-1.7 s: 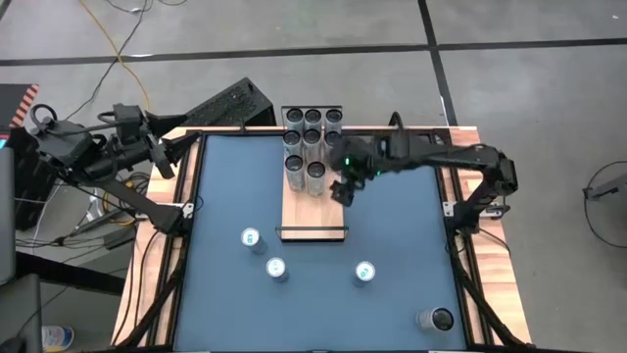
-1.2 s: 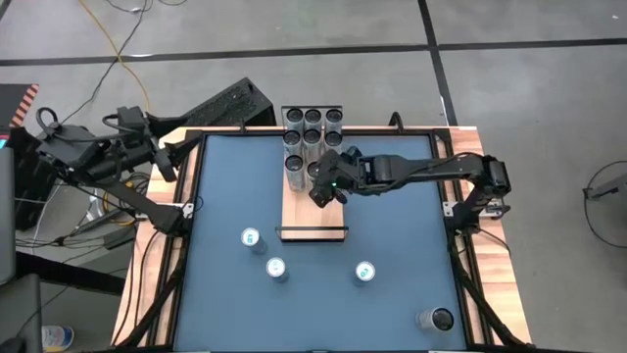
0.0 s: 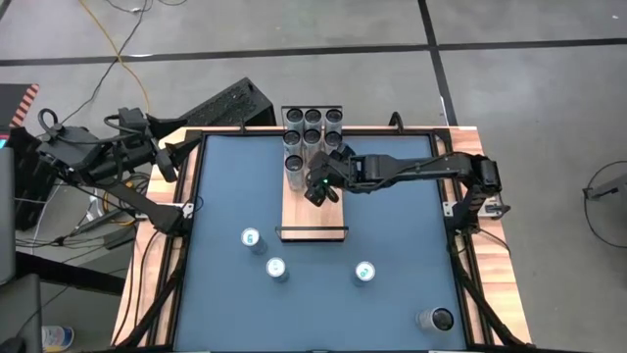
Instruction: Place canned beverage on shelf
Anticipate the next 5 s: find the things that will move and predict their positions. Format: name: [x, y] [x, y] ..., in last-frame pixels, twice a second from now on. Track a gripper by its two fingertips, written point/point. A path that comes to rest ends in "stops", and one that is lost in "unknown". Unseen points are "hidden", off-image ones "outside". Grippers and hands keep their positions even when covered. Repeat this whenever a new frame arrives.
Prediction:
robot's right gripper: [308, 178]/[321, 161] [305, 175]/[317, 158] [316, 184]/[317, 162] [317, 179]/[314, 158] [315, 179]/[312, 159] [309, 174]/[307, 153] [315, 168]/[313, 147] [313, 175]/[311, 154] [317, 178]/[315, 154] stops

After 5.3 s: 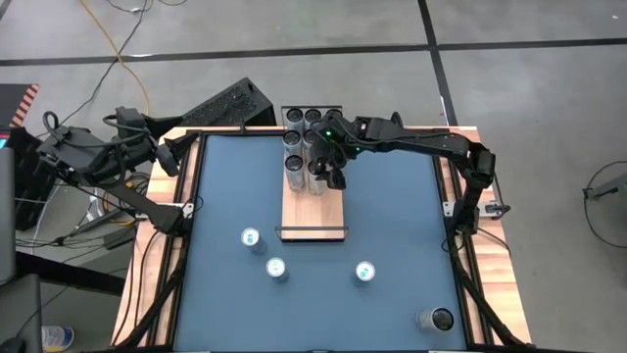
robot's right gripper: [315, 178]/[314, 160] [316, 175]/[315, 157] [314, 171]/[315, 154] [311, 172]/[315, 156] [310, 170]/[317, 154] [310, 172]/[319, 157] [312, 173]/[322, 159] [312, 175]/[321, 160] [312, 178]/[324, 158] [360, 202]/[372, 180] [388, 257]/[413, 245]

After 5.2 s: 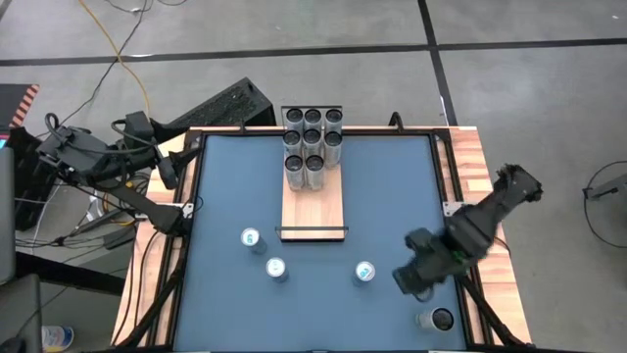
robot's right gripper: [409, 284]/[436, 272] [449, 322]/[479, 312] [436, 326]/[465, 316] [427, 320]/[457, 313] [429, 323]/[458, 316] [426, 325]/[451, 319] [428, 322]/[446, 318] [423, 295]/[440, 291] [396, 234]/[412, 231] [373, 189]/[388, 185] [340, 166]/[354, 161]

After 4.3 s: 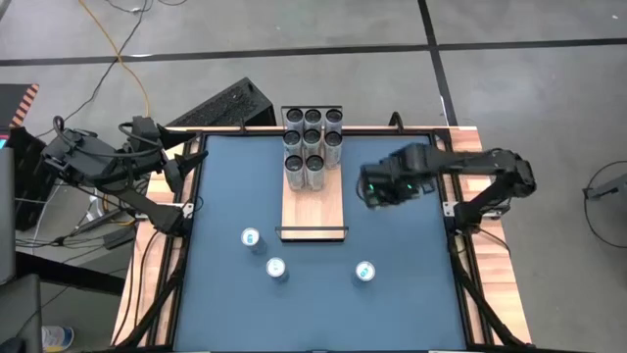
silver can with dark top: hidden hidden [337, 165] [343, 170] [349, 176] [355, 181] [364, 182] [351, 174] [342, 169] stops
robot's left gripper: [200, 133]/[211, 153] [200, 133]/[211, 153] [199, 132]/[211, 150] [196, 127]/[209, 144] [195, 126]/[208, 142] [194, 125]/[208, 141] [191, 121]/[206, 136] stops
robot's right gripper: [385, 202]/[400, 198] [349, 173]/[363, 168] [341, 164]/[355, 158] [339, 169]/[353, 164] [339, 173]/[351, 166] [373, 184]/[385, 176] [369, 183]/[382, 176] [355, 167]/[367, 159] [348, 172]/[359, 163] stops

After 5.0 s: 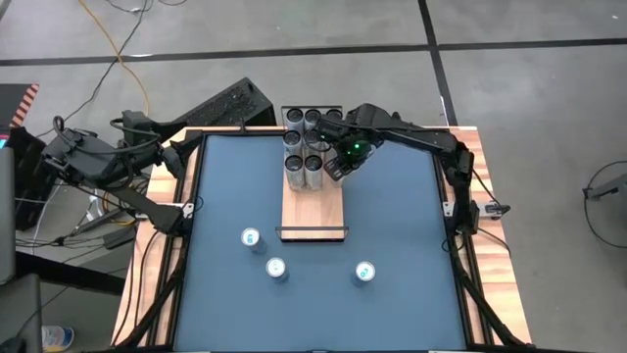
robot's right gripper: [346, 169]/[358, 160] [344, 170]/[356, 161] [344, 174]/[354, 165] [337, 170]/[349, 160] [339, 172]/[351, 162] [337, 174]/[347, 163] [336, 172]/[350, 159] [336, 172]/[350, 159] [332, 162]/[346, 147] [343, 170]/[342, 149] [345, 176]/[336, 157]

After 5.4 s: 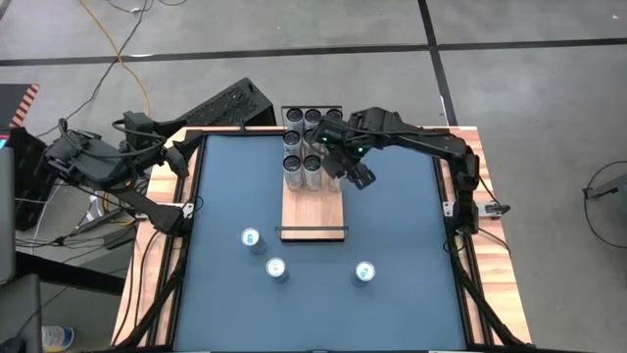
robot's right gripper: [344, 176]/[333, 159] [344, 172]/[333, 155] [344, 175]/[333, 159] [343, 174]/[333, 159] [340, 173]/[332, 157] [340, 176]/[332, 160] [338, 177]/[336, 161] [333, 176]/[333, 161] stops

